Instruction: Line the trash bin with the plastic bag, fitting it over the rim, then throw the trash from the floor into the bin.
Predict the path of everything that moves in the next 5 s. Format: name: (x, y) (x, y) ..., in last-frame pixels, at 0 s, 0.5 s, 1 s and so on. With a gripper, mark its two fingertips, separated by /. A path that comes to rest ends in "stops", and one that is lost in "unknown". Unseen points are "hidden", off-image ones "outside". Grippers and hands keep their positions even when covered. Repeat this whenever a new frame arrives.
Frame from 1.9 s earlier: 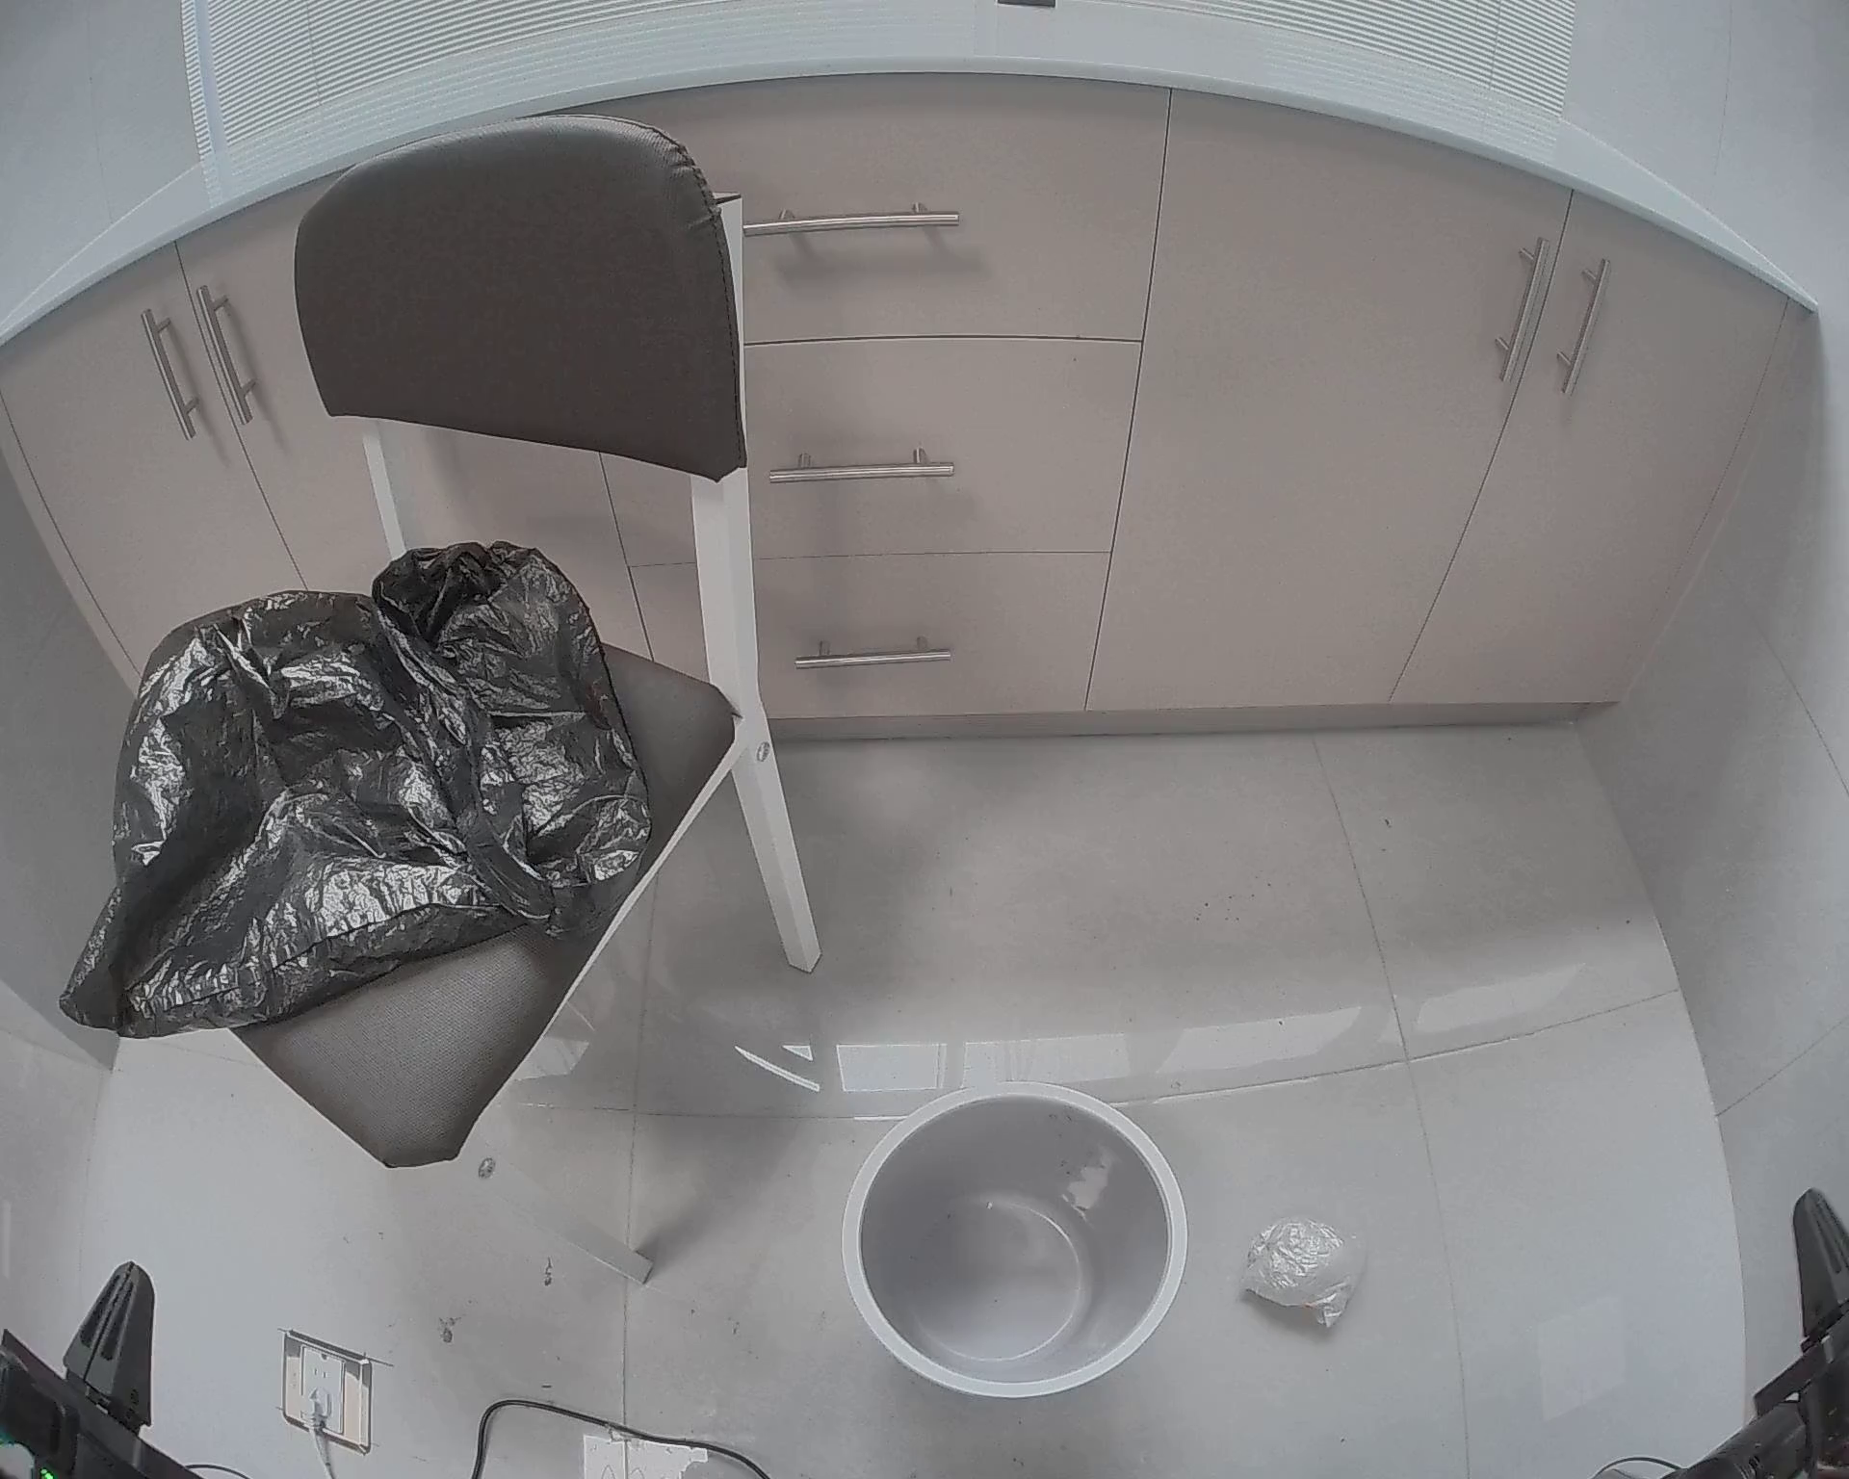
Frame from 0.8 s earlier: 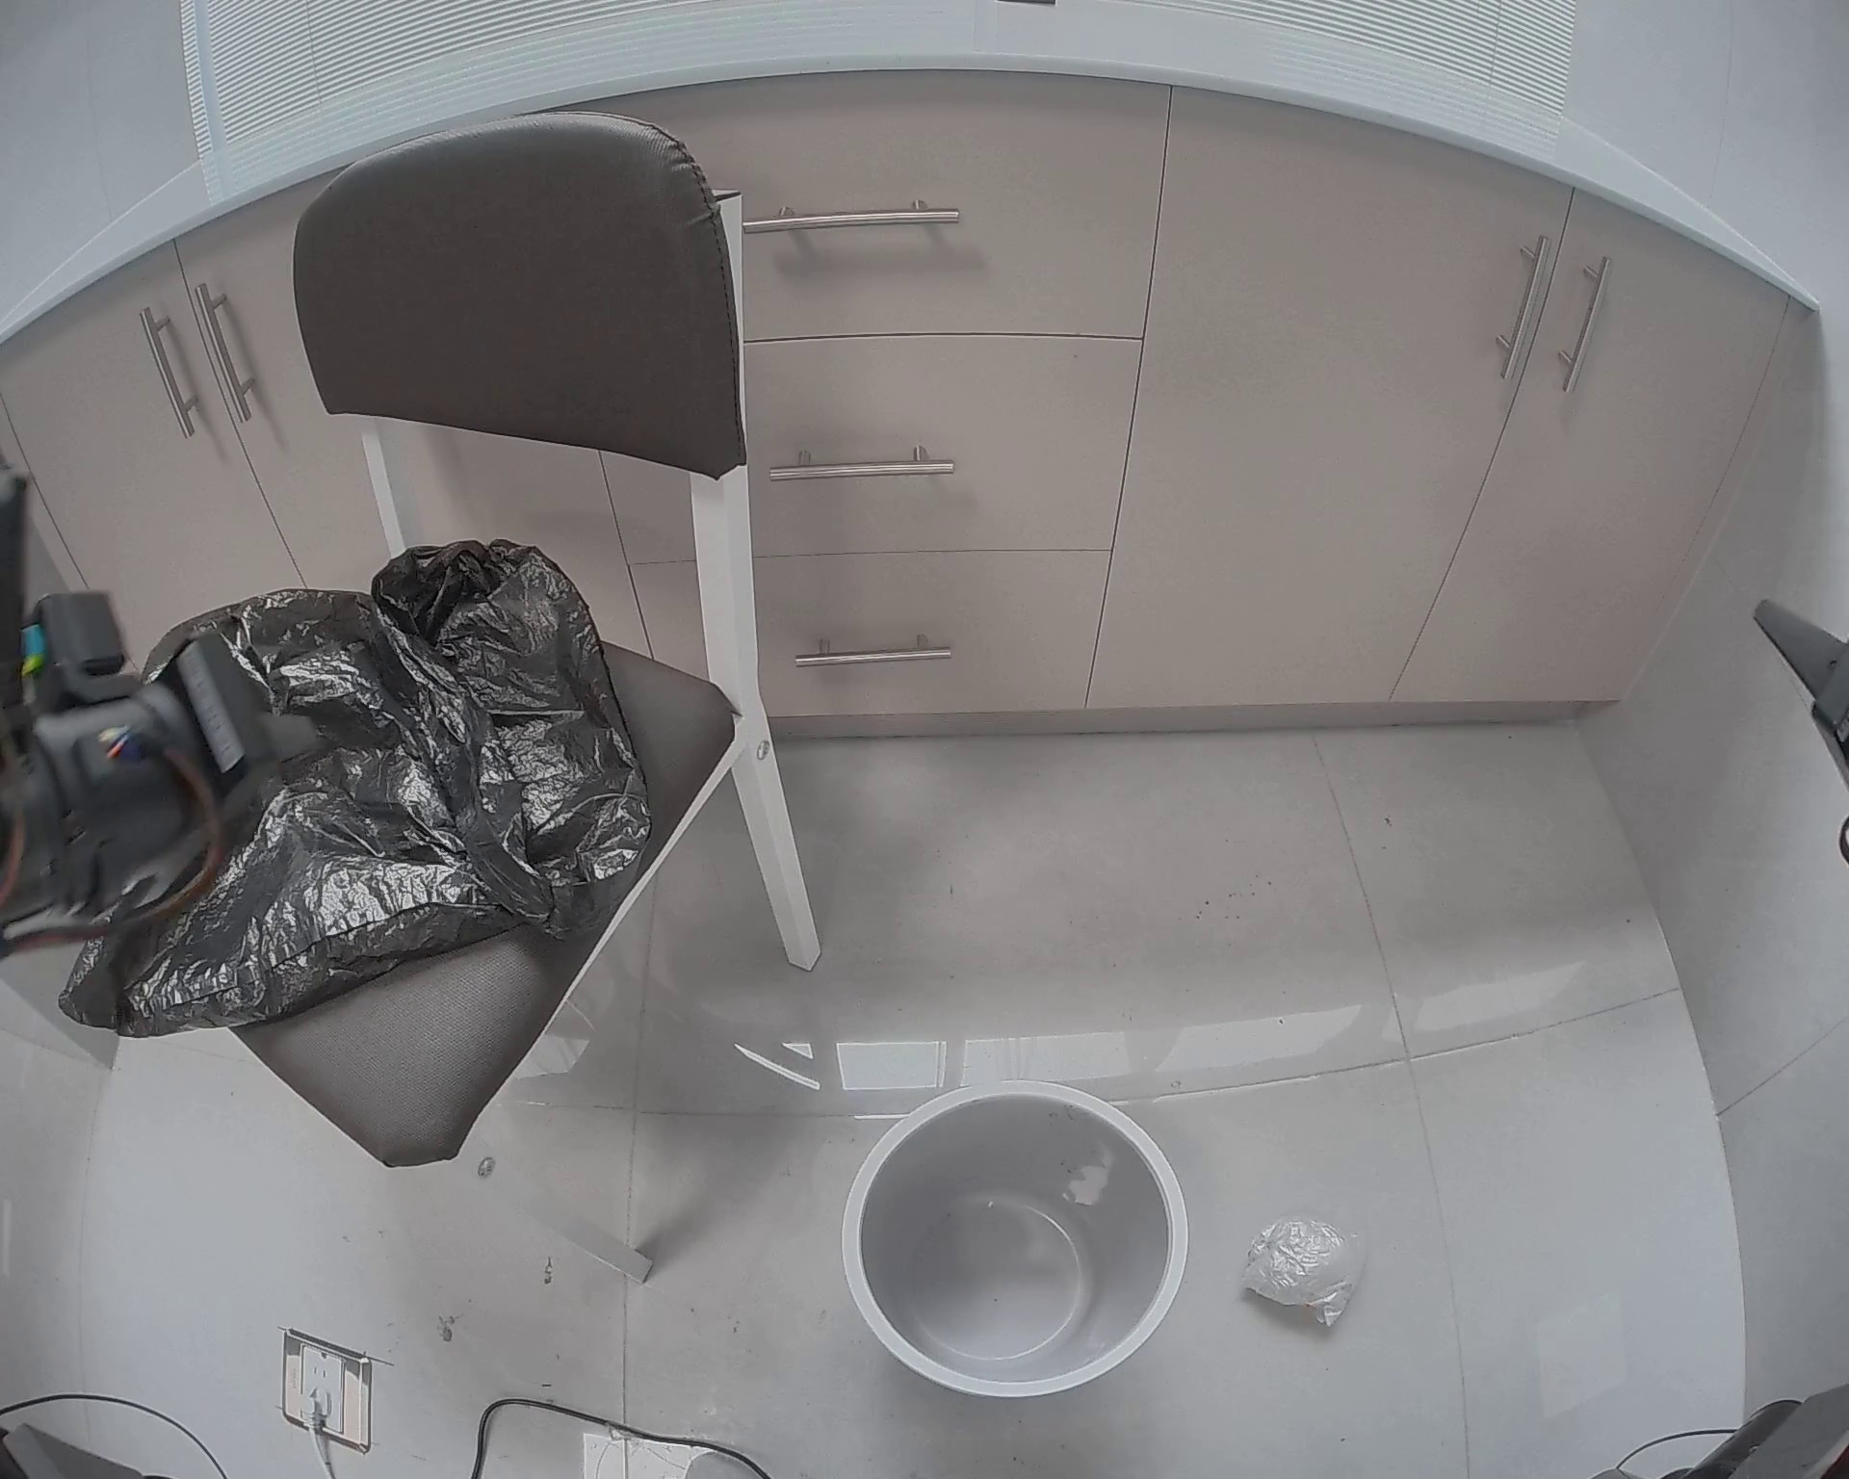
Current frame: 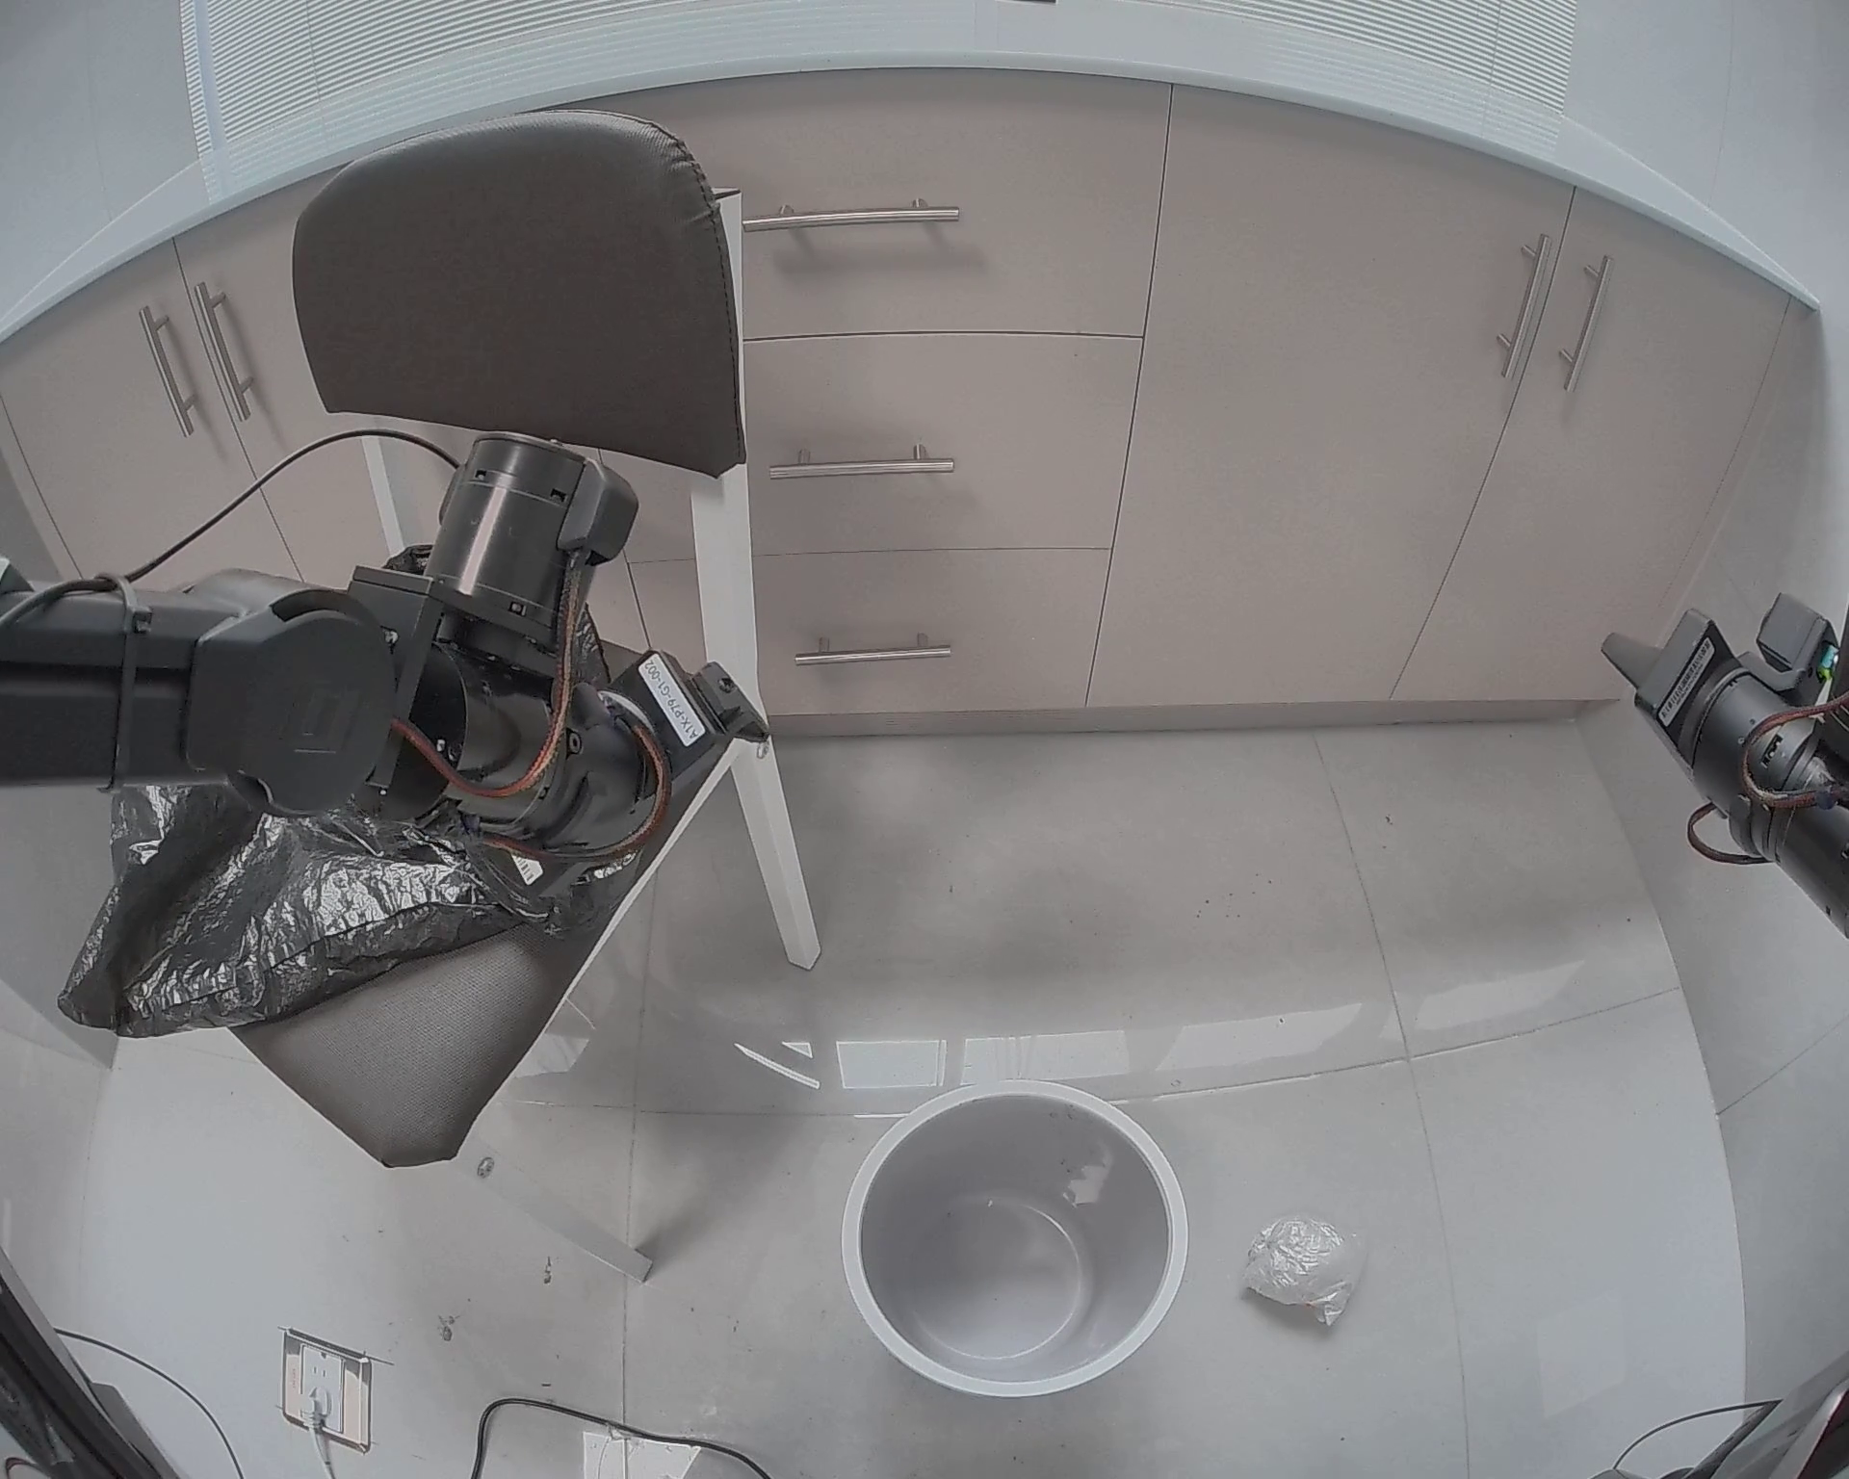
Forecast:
black plastic bag: (367, 792) (367, 792) (367, 792) (367, 792) (367, 792) (367, 792) (376, 797) (389, 820) (484, 933) (564, 1075) (612, 1231)
robot's left gripper: (616, 853)/(755, 737) (585, 843)/(723, 714) (543, 866)/(674, 742) (516, 916)/(642, 800) (481, 900)/(596, 793) (482, 908)/(597, 802) (536, 867)/(546, 858) (530, 833)/(536, 828) (660, 887)/(665, 885) (707, 1179)/(708, 1186) (599, 1474)/outside
robot's right gripper: (1612, 636)/(1615, 641) (1557, 608)/(1636, 703) (1543, 625)/(1625, 717) (1547, 622)/(1629, 714) (1546, 620)/(1627, 713) (1546, 619)/(1627, 712) (1546, 620)/(1627, 712) (1549, 612)/(1629, 706) (1474, 699)/(1542, 769) (1386, 864)/(1439, 886) (1285, 1078)/(1340, 1031)

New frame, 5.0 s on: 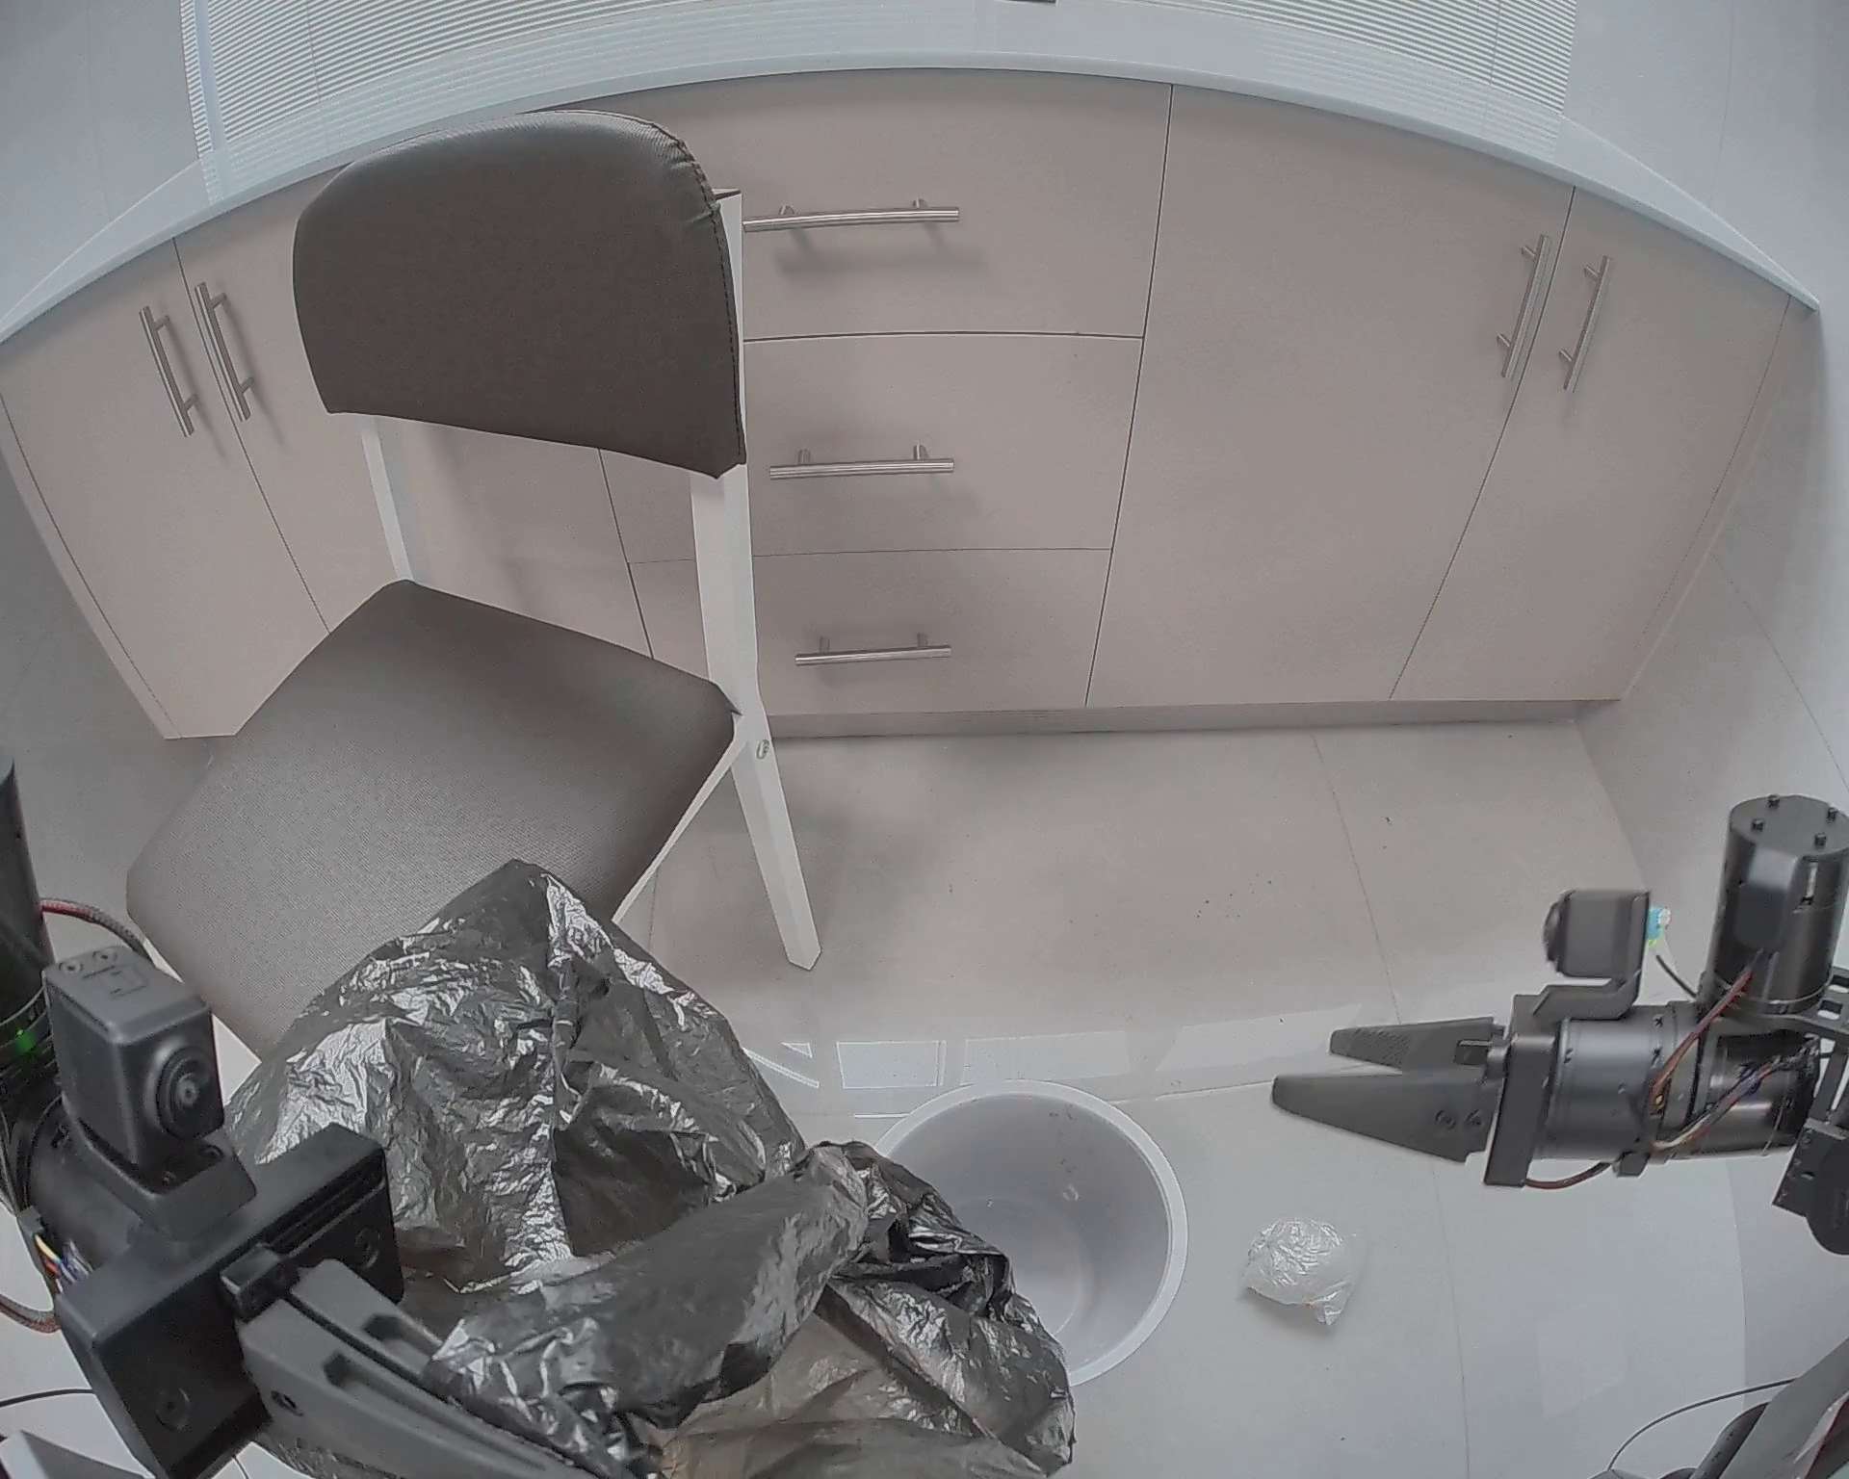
black plastic bag: (612, 1231) (578, 1248) (563, 1254) (528, 1262) (509, 1265) (532, 1260) (667, 1231) (905, 1175) (1096, 1135) (1055, 1176) (1015, 1217)
robot's left gripper: (599, 1474)/outside outside outside outside outside outside outside (696, 1325)/(694, 1336) (827, 1212)/(831, 1217) (878, 1250)/(882, 1254) (880, 1254)/(885, 1258)
robot's right gripper: (1285, 1078)/(1340, 1031) (1084, 1267)/(1169, 1177) (904, 1341)/(995, 1247) (847, 1399)/(938, 1301) (796, 1423)/(887, 1322) (802, 1359)/(858, 1308) (905, 1234)/(911, 1230) (1109, 1167)/(1115, 1163) (1265, 987)/(1270, 983) (1150, 1088)/(1156, 1084) (1032, 1151)/(1039, 1147)

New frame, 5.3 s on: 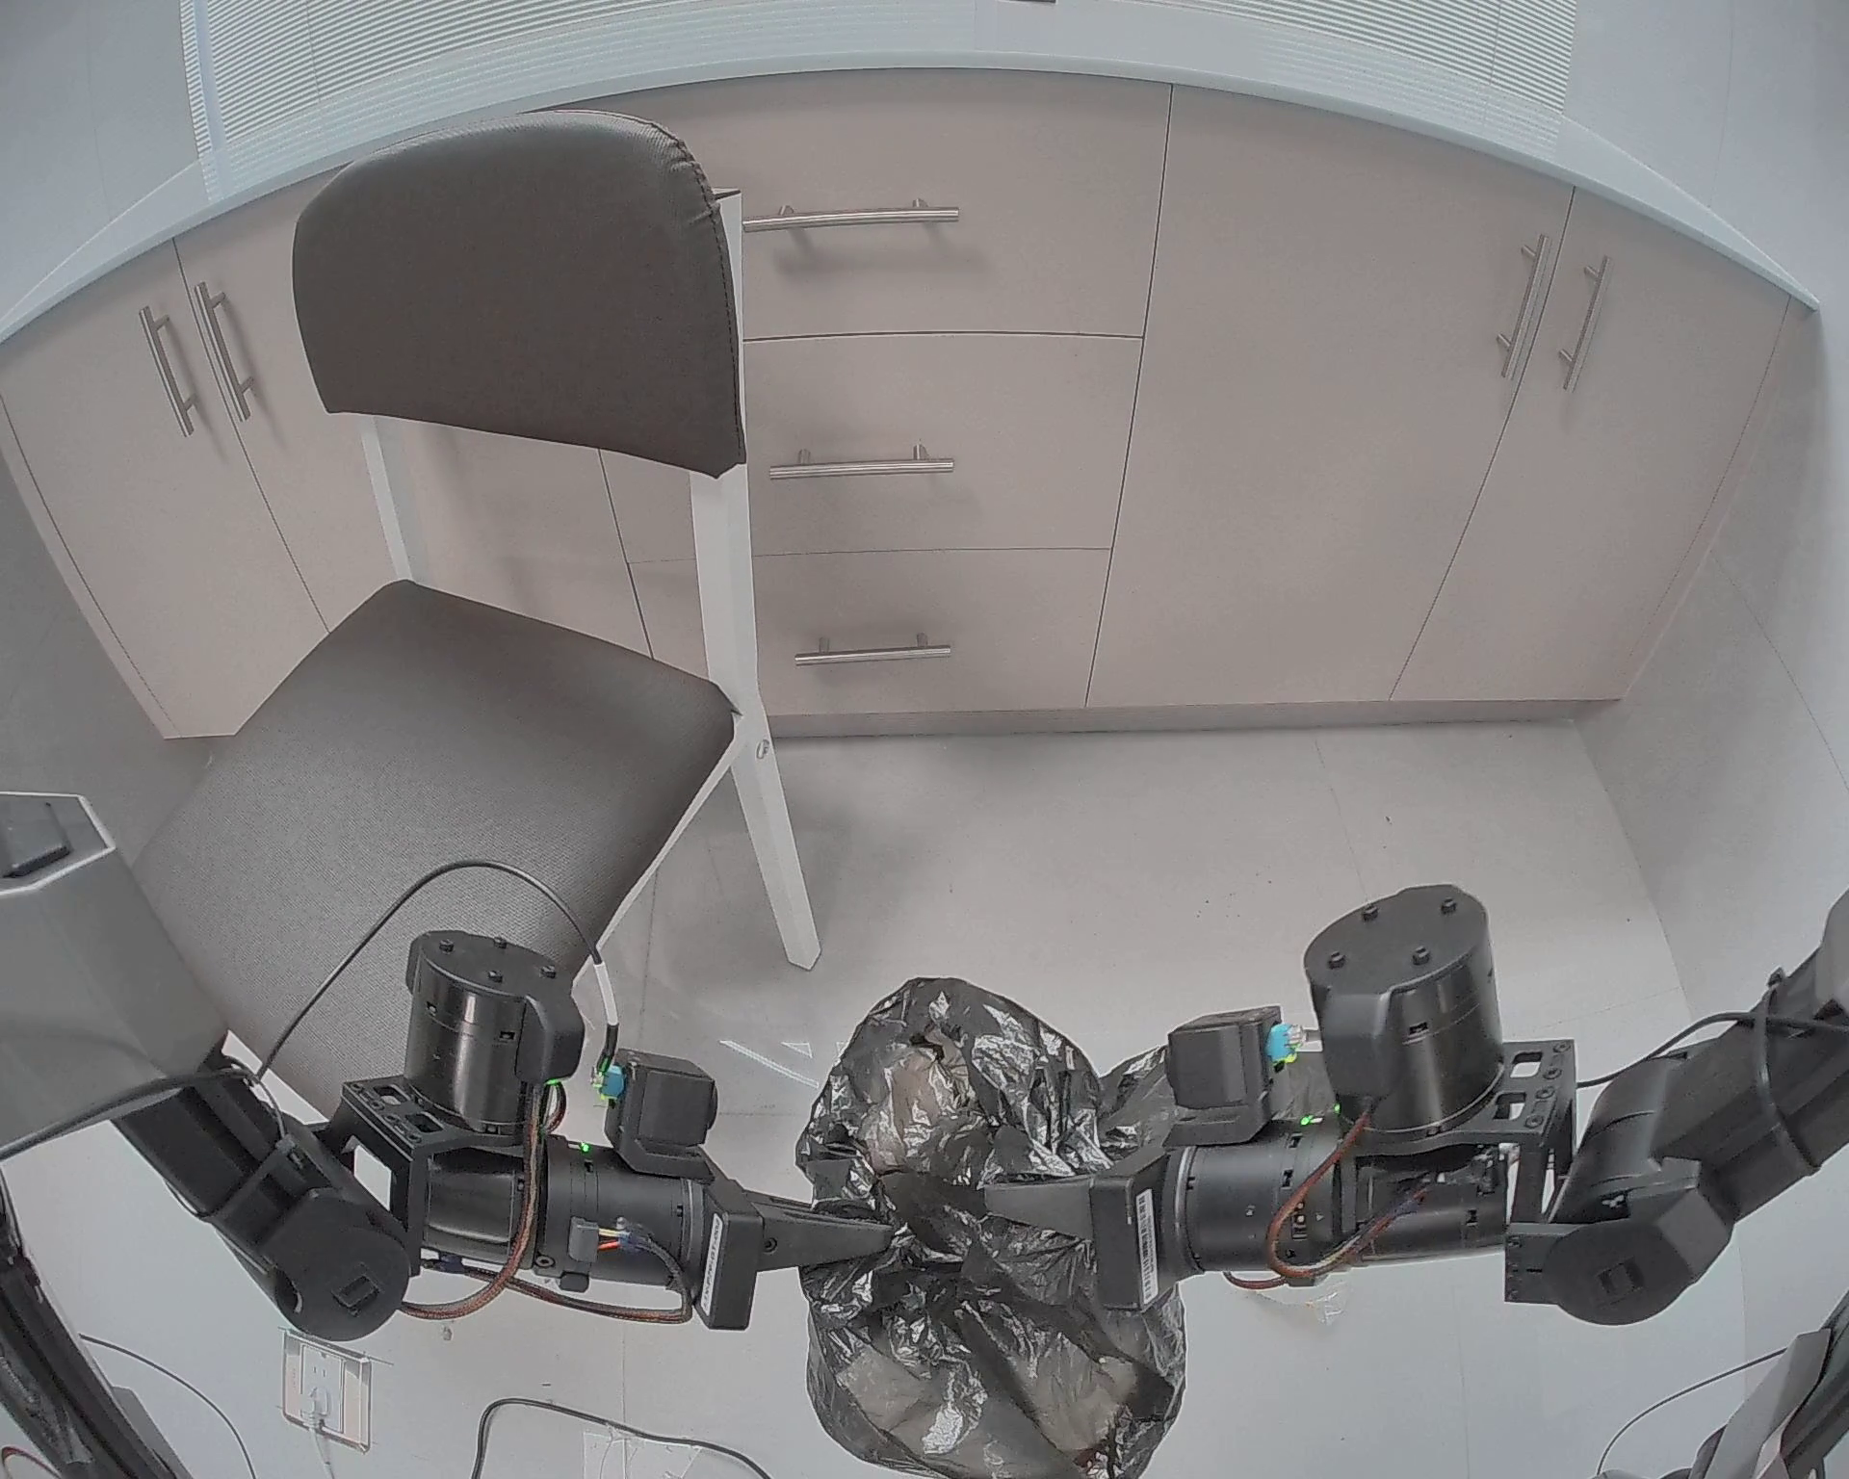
robot's left gripper: (879, 1233)/(883, 1237) (830, 1241)/(834, 1243) (812, 1246)/(816, 1248) stops
robot's right gripper: (992, 1187)/(999, 1184) (956, 1231)/(962, 1228) (952, 1230)/(958, 1227) (939, 1263)/(945, 1261) (990, 1308)/(997, 1305) (1029, 1335)/(1035, 1332) (974, 1360)/(1108, 1294) (1162, 1243)/(1290, 1153) (1275, 1195)/(1380, 1090) (1244, 1234)/(1347, 1128) (1211, 1227)/(1304, 1136)

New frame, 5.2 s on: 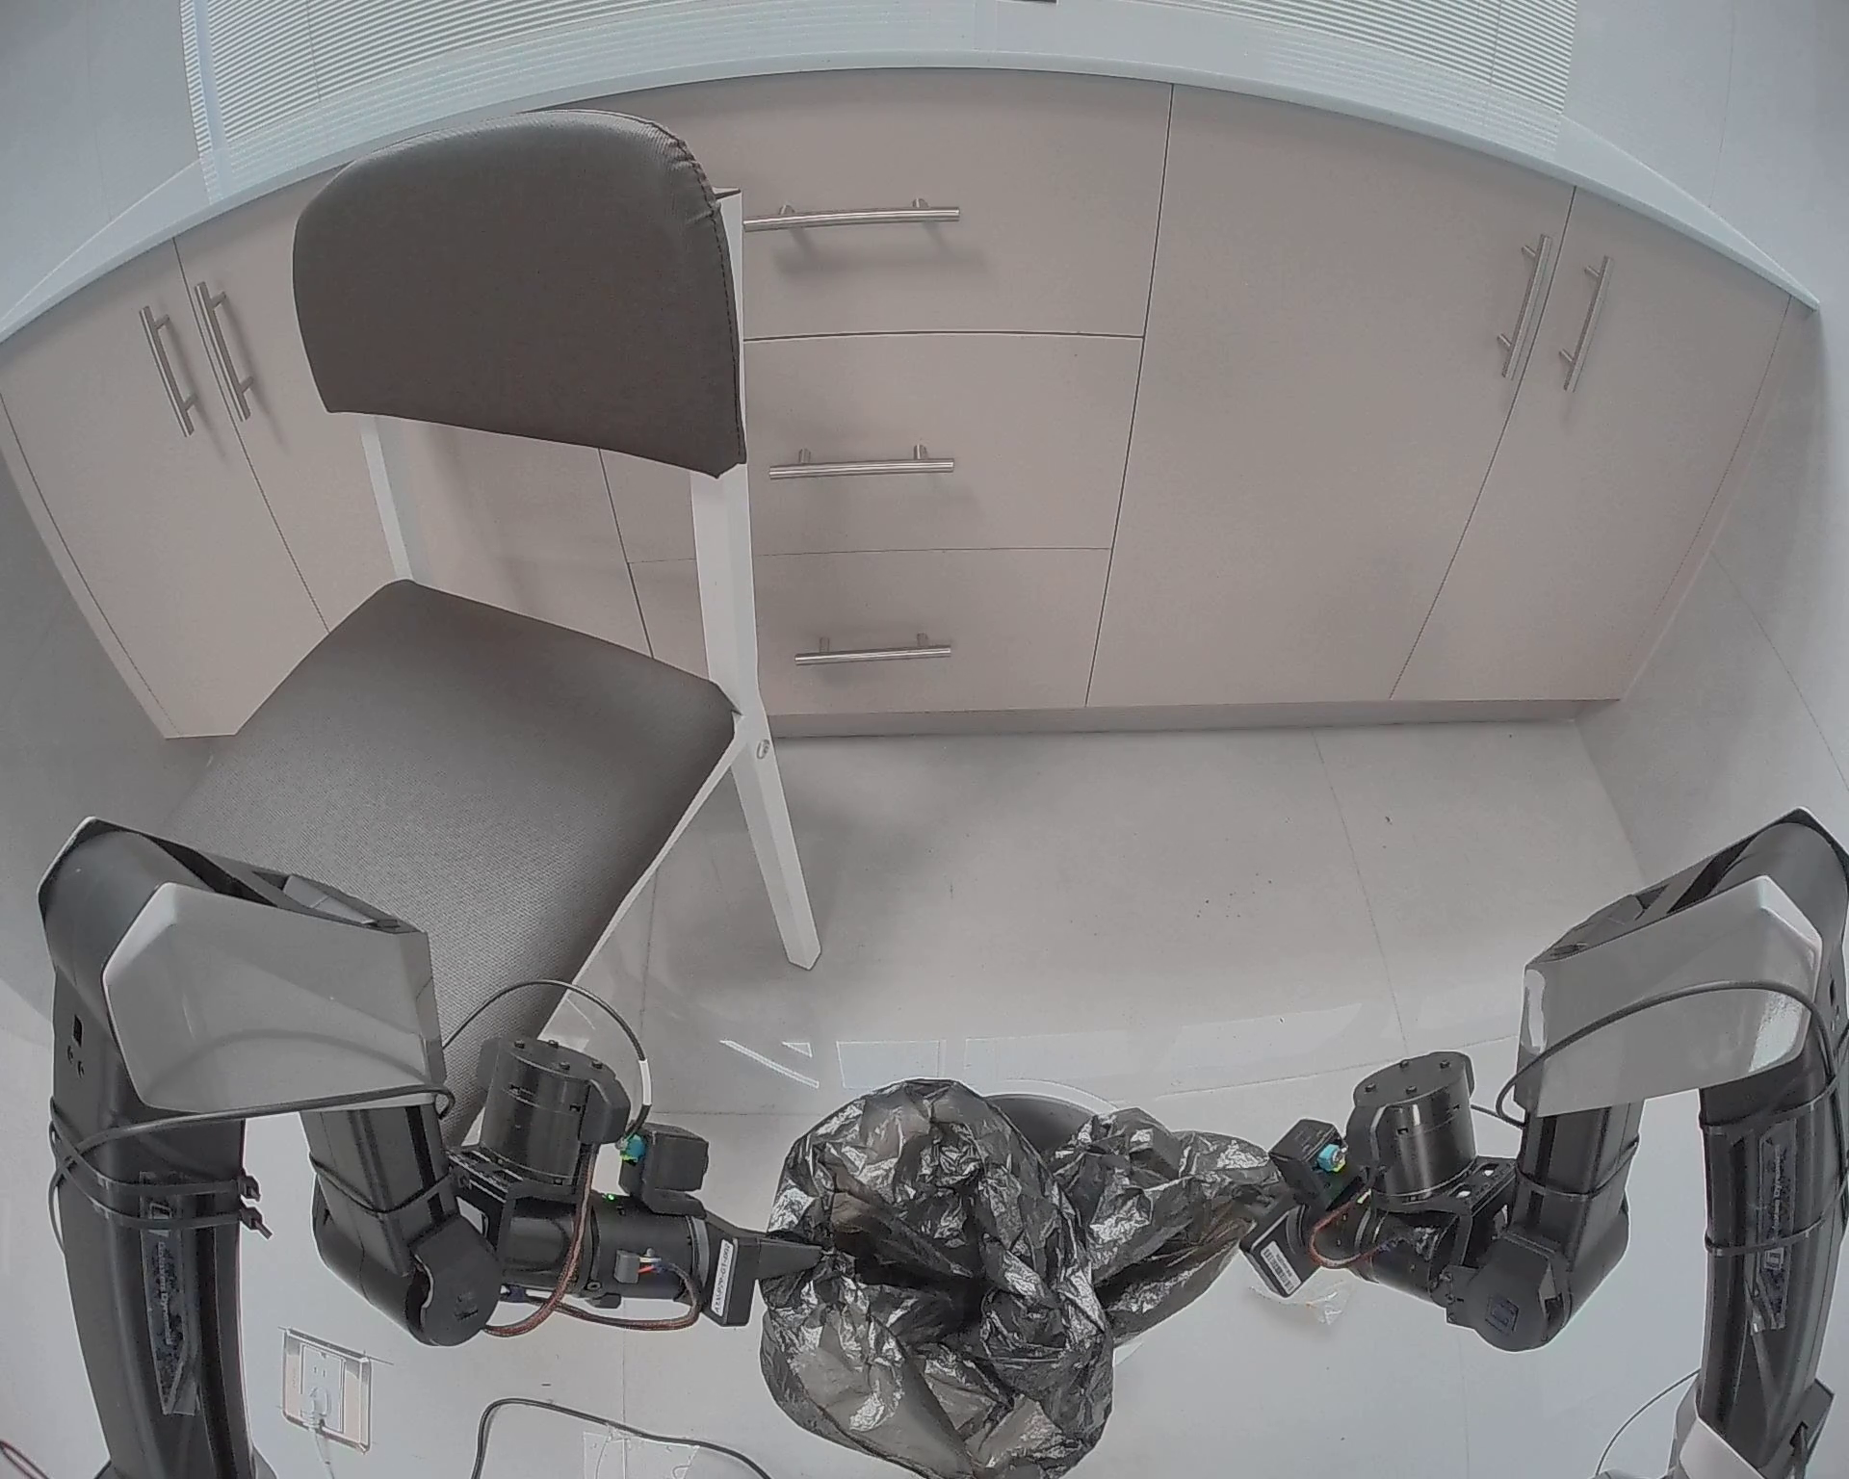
black plastic bag: (982, 1260) (969, 1271) (958, 1280) (949, 1280) (943, 1281) (937, 1281) (938, 1279) stops
robot's right gripper: (1242, 1190)/(1270, 1163) (1188, 1184)/(1193, 1180) (1099, 1216)/(1103, 1211) (1048, 1208)/(1052, 1205) (1061, 1163)/(1066, 1160) (1004, 1233)/(1107, 1160) (1027, 1228)/(1136, 1157) (1085, 1166)/(1202, 1100) (1077, 1175)/(1185, 1111) (1064, 1148)/(1178, 1093) (964, 1246)/(1092, 1176)

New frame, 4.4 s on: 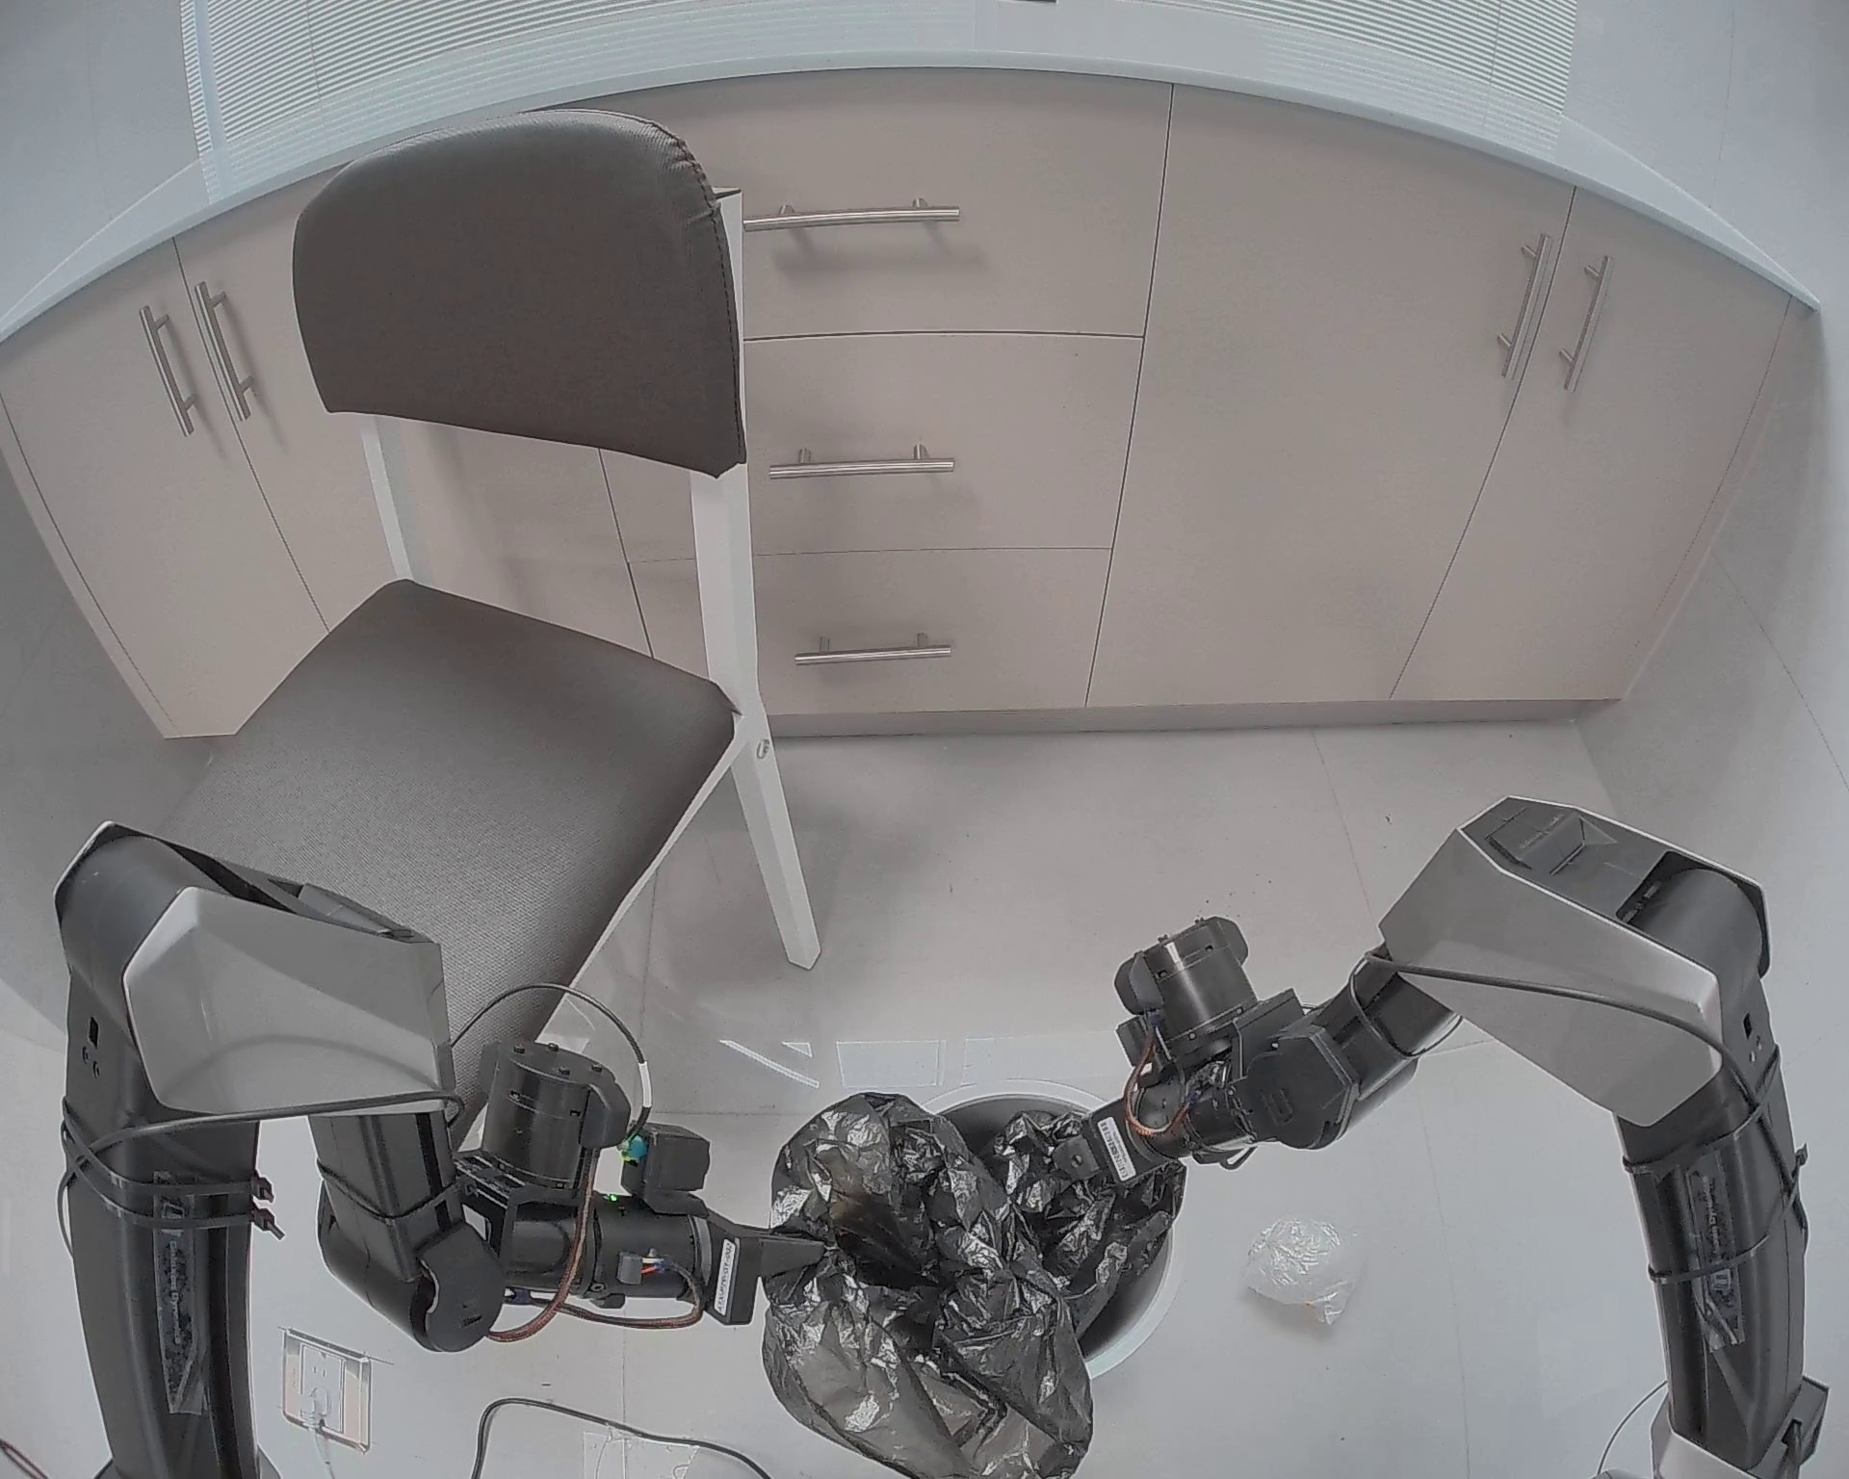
black plastic bag: (953, 1274) (951, 1275) (949, 1276) (948, 1277) (943, 1279) (958, 1275) (1019, 1264) (1046, 1236) (1043, 1237) (1033, 1246) (1022, 1255)
robot's left gripper: (814, 1248)/(819, 1250) (814, 1248)/(819, 1250) (814, 1248)/(819, 1251) (814, 1249)/(819, 1251) (815, 1249)/(819, 1252) (815, 1250)/(819, 1252) (848, 1241)/(854, 1243) (882, 1244)/(888, 1246) (846, 1294)/(852, 1296) (852, 1308)/(858, 1310) (848, 1260)/(854, 1263)
robot's right gripper: (1065, 1149)/(1176, 1093) (989, 1227)/(1116, 1161) (924, 1288)/(1049, 1218) (919, 1319)/(1040, 1248) (977, 1288)/(984, 1284) (1035, 1256)/(1041, 1253) (1207, 1217)/(1213, 1214) (1219, 1145)/(1225, 1143) (1198, 1146)/(1204, 1145) (1193, 1168)/(1199, 1166) (1181, 1182)/(1186, 1180)

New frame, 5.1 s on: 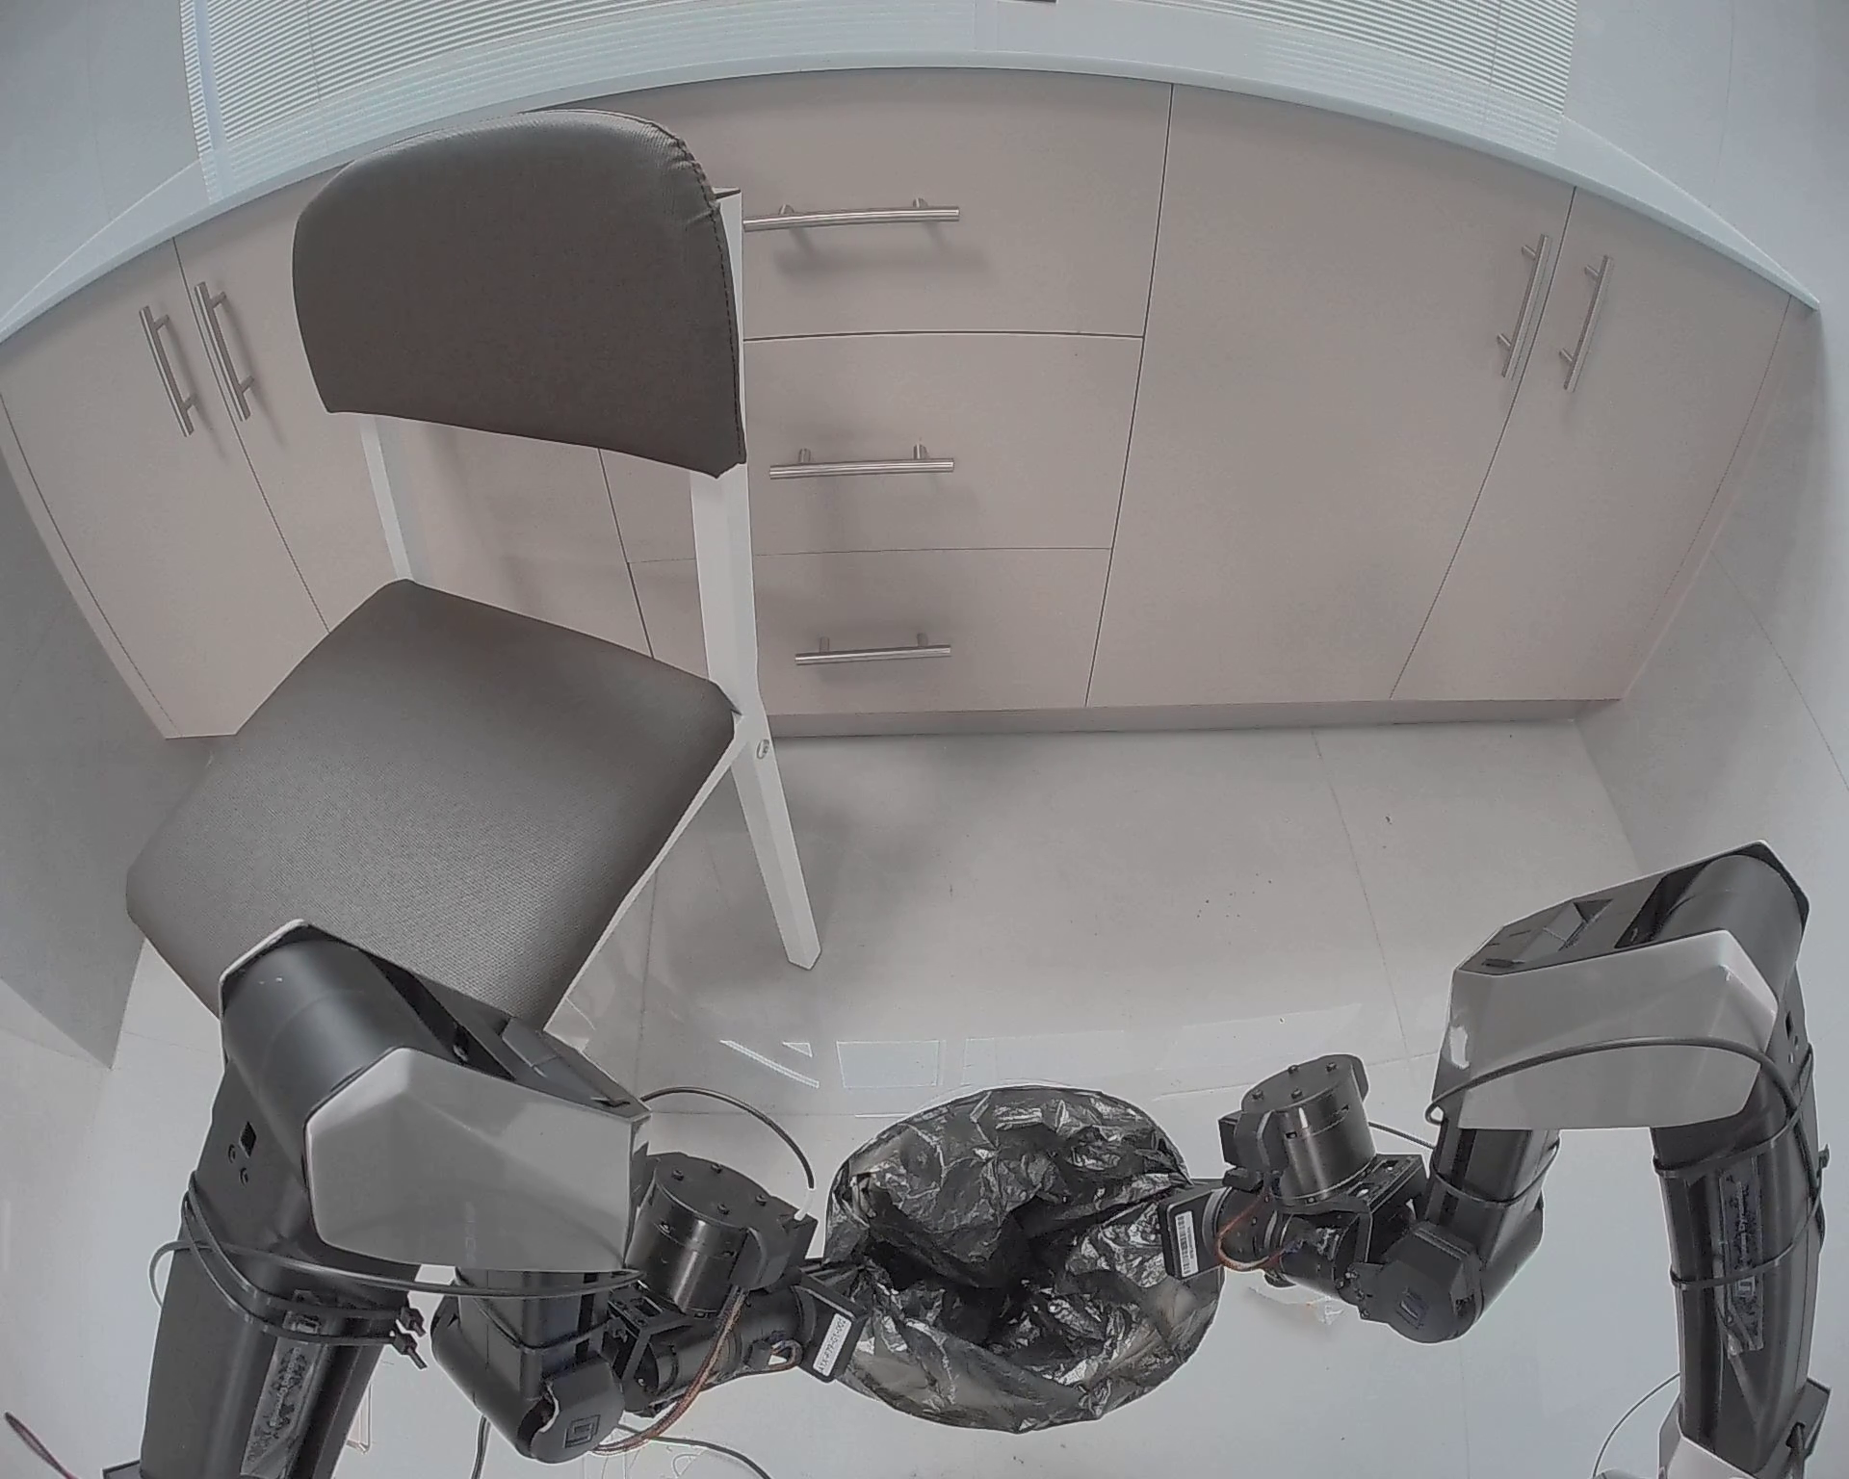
robot's left gripper: (844, 1267)/(850, 1271) (846, 1274)/(851, 1277) (845, 1273)/(851, 1276) (848, 1264)/(854, 1267) (860, 1263)/(866, 1266) (815, 1224)/(929, 1277) (784, 1175)/(908, 1218) stops
robot's right gripper: (1179, 1183)/(1184, 1181) (1194, 1133)/(1200, 1131) (1137, 1156)/(1258, 1121) (1111, 1144)/(1236, 1082) (1041, 1126)/(1161, 1059) (1016, 1086)/(1133, 1022) (1040, 1050)/(1155, 994) (1063, 1053)/(1175, 1002) (1116, 1122)/(1230, 1061) (1193, 1132)/(1303, 1081) (1222, 1129)/(1330, 1082)

